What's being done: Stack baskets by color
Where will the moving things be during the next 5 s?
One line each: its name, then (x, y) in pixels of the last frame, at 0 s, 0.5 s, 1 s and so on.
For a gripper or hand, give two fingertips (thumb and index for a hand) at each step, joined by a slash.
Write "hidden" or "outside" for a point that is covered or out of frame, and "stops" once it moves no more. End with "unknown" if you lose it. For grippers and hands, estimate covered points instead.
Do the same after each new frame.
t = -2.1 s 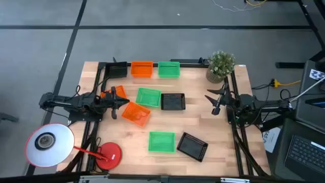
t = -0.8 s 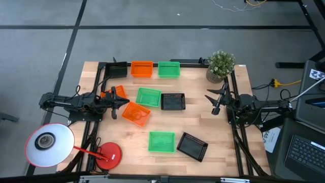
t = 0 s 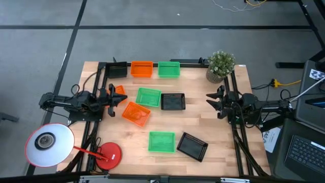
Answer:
green plastic basket: (148, 97) (148, 97) (148, 97) (148, 97) (148, 97) (148, 97) (151, 87) (154, 74) (159, 66) (168, 65) (169, 66)
robot's right gripper: (206, 100)/(206, 95) (219, 97)/(217, 91) (200, 105)/(199, 100) (187, 112)/(187, 108) (166, 107)/(166, 102) (152, 108)/(152, 103) (153, 107)/(153, 103) (151, 99)/(151, 99) (169, 67)/(169, 67) (175, 71)/(175, 71) (173, 73)/(173, 71)

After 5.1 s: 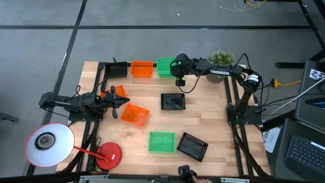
green plastic basket: (162, 142) (162, 142) (162, 142) (162, 142) (162, 142) (162, 142) (162, 142) (161, 142) (164, 103) (169, 65) (170, 65)
robot's right gripper: (173, 73)/(173, 71) (174, 72)/(174, 70) (174, 69)/(175, 66) (171, 71)/(172, 68) (163, 108)/(162, 105) (163, 132)/(162, 127) (164, 136)/(163, 130) (160, 133)/(160, 133) (163, 78)/(163, 78) (173, 56)/(173, 56) (172, 59)/(172, 59)

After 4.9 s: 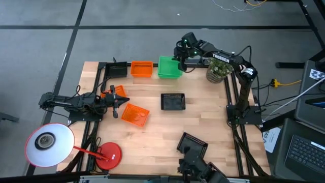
hand on the right: outside outside outside outside (186, 164)/(186, 153) (184, 166)/(185, 155) (183, 168)/(183, 156) (182, 176)/(184, 166) outside outside outside
robot's right gripper: (172, 60)/(172, 60) (171, 57)/(171, 56) (170, 60)/(170, 59) (169, 61)/(170, 57) (169, 55)/(170, 50) (167, 56)/(168, 51) (166, 59)/(168, 53) (168, 57)/(169, 52) (176, 91)/(177, 86) (180, 102)/(181, 97) (181, 95)/(183, 89)

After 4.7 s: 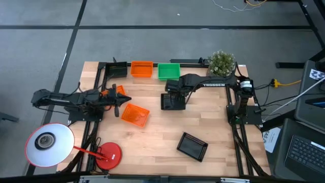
orange plastic basket: (114, 97) (114, 97) (117, 94) (120, 91) (133, 71) (138, 65) (140, 67) stops
robot's left gripper: (132, 98)/(132, 98) (118, 103)/(118, 103) (120, 101)/(121, 103) (121, 103)/(121, 104) (140, 76)/(140, 76) (142, 66)/(142, 66) (143, 71)/(143, 71) (143, 70)/(143, 72) (142, 77)/(142, 79) (134, 99)/(134, 101) (138, 104)/(138, 107)
robot's right gripper: (179, 98)/(180, 92) (184, 95)/(186, 90) (186, 97)/(187, 92) (186, 96)/(187, 91) (187, 96)/(188, 91) (203, 98)/(204, 93) (208, 97)/(210, 92) (210, 97)/(213, 92) (211, 97)/(214, 92) (218, 100)/(221, 95) (219, 103)/(222, 99)

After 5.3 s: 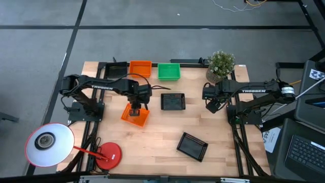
orange plastic basket: (135, 115) (135, 115) (136, 116) (138, 91) (142, 65) (140, 66) (140, 67) (140, 68) (140, 68) (140, 71) (140, 71)
hand on the left: outside outside outside outside (122, 172)/(120, 161) (122, 164)/(121, 153) (121, 162)/(120, 151) (122, 163)/(120, 152) (125, 166)/(121, 154) (125, 167)/(121, 156) outside
robot's left gripper: (140, 104)/(140, 107) (141, 107)/(141, 111) (140, 111)/(140, 111) (146, 82)/(146, 82) (143, 56)/(143, 56) (142, 60)/(142, 60) (142, 59)/(142, 61) (142, 54)/(142, 56) (141, 49)/(142, 51) (141, 53)/(141, 55) (138, 59)/(138, 61)
robot's right gripper: (216, 103)/(220, 99) (216, 103)/(220, 99) (215, 103)/(219, 98) (214, 103)/(217, 98) (213, 102)/(216, 98) (213, 102)/(216, 98) (212, 102)/(215, 98) (212, 102)/(215, 98) (211, 102)/(214, 98) (211, 102)/(214, 98) (208, 102)/(212, 98)

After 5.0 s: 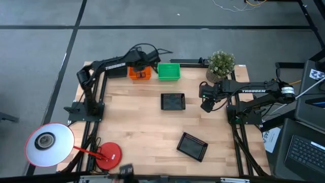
black plastic basket: (173, 102) (173, 102) (144, 98) (132, 97) stops
black plastic basket: (192, 147) (192, 147) (192, 147) (192, 147) (187, 143) (174, 131) (161, 120) (153, 114) stops
robot's left gripper: (138, 59)/(138, 61) (133, 79)/(134, 82) (132, 76)/(133, 78) (134, 74)/(135, 77) (137, 73)/(138, 76) (137, 74)/(138, 76) (133, 76)/(134, 79) (133, 74)/(134, 76) (133, 74)/(134, 77) (134, 81)/(134, 83) (134, 97)/(134, 99)
robot's right gripper: (208, 102)/(212, 98) (197, 104)/(200, 100) (186, 104)/(188, 99) (214, 138)/(218, 133) (204, 158)/(208, 153) (184, 120)/(186, 115) (200, 98)/(202, 93) (193, 106)/(195, 101) (197, 109)/(196, 103) (200, 104)/(200, 99) (200, 107)/(200, 102)

